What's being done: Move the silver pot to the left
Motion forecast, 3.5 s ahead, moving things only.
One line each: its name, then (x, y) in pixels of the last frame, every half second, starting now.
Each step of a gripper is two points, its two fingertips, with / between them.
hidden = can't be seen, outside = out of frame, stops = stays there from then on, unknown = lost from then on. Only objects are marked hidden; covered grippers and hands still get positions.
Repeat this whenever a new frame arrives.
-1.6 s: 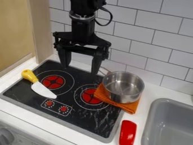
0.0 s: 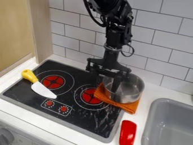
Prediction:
silver pot: (123, 87) (125, 88) (128, 85) (116, 69) (82, 72) (69, 74) (69, 75) (68, 77)
black robot gripper: (94, 86)/(113, 92) (100, 86)/(107, 89) (105, 79)/(111, 81) (94, 64)/(100, 65) (61, 67)/(67, 68) (47, 71)/(54, 71) (47, 74)/(53, 75) (37, 71)/(54, 74)

